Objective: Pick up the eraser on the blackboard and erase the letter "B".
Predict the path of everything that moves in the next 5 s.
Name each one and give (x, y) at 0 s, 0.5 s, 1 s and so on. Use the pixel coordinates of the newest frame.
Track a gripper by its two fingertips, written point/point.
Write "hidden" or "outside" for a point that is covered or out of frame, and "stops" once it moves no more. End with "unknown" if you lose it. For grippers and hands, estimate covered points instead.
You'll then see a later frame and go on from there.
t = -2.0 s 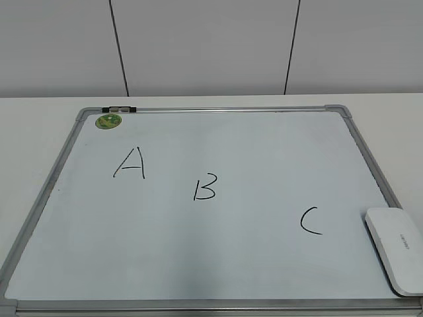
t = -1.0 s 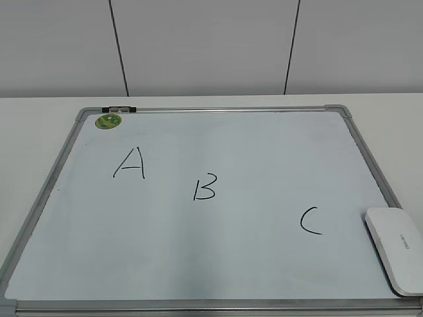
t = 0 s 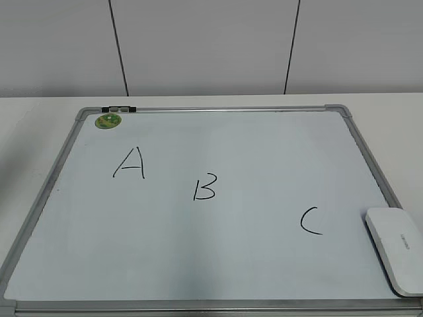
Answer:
robot's left gripper: outside outside/(11, 95) (20, 142)/(36, 143) (38, 164)/(53, 164) (57, 165)/(72, 165) (61, 174)/(76, 174) (61, 174)/(76, 174) (61, 174)/(76, 174) (54, 176)/(70, 175) (52, 175)/(67, 175) (57, 174)/(66, 174)

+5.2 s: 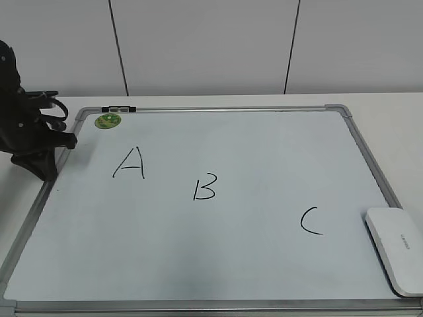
robot's right gripper: outside outside outside outside (416, 237)/outside (388, 253)/outside (381, 239)/outside (388, 244)/outside (383, 252)/outside (378, 254)/(418, 253) (380, 253)/(416, 252)

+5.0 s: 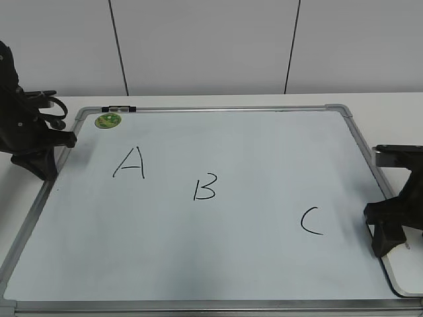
white board eraser: (399, 251) (365, 224) (305, 189) (263, 170) (246, 171) (242, 180) (232, 181) (208, 193) (176, 213) (194, 200) (225, 178)
robot's right gripper: (380, 253)/(416, 252) (372, 199)/(409, 200) (289, 159)/(318, 154) (237, 182)/(264, 174) (227, 172)/(254, 165) (224, 182)/(250, 175) (214, 184)/(241, 177) (188, 198)/(215, 189) (149, 220)/(180, 210) (168, 206)/(197, 197) (211, 180)/(238, 175)

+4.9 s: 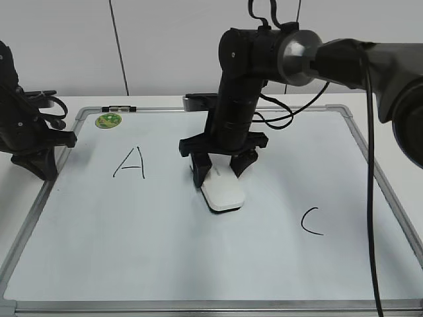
white board eraser: (218, 182) (249, 166) (315, 117) (375, 125) (382, 132) (378, 139) (374, 147) (370, 159) (367, 166) stops
robot's left gripper: (67, 176)/(69, 175) (67, 176)/(69, 175) (66, 175)/(69, 175) (66, 175)/(69, 175) (66, 175)/(69, 175) (66, 175)/(69, 175) (66, 175)/(69, 175) (66, 175)/(69, 175) (66, 175)/(69, 175) (66, 175)/(69, 175) (59, 170)/(69, 169)
robot's right gripper: (202, 184)/(229, 179) (230, 170)/(256, 165) (297, 116)/(327, 111) (360, 119)/(393, 118) (357, 141)/(387, 141) (357, 142)/(387, 143) (354, 149)/(383, 150) (350, 163)/(379, 163) (349, 166)/(378, 167) (345, 168)/(381, 169) (347, 142)/(383, 141)

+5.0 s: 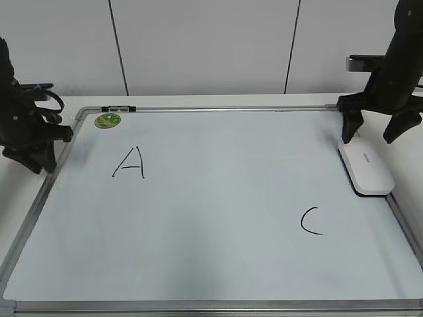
robot's left gripper: (59, 170)/(69, 169) (31, 133)/(65, 133) outside/(32, 95) outside outside outside stops
robot's right gripper: (347, 142)/(383, 141) (352, 113)/(389, 113) (361, 96)/(400, 95) (385, 139)/outside outside outside outside outside outside outside outside

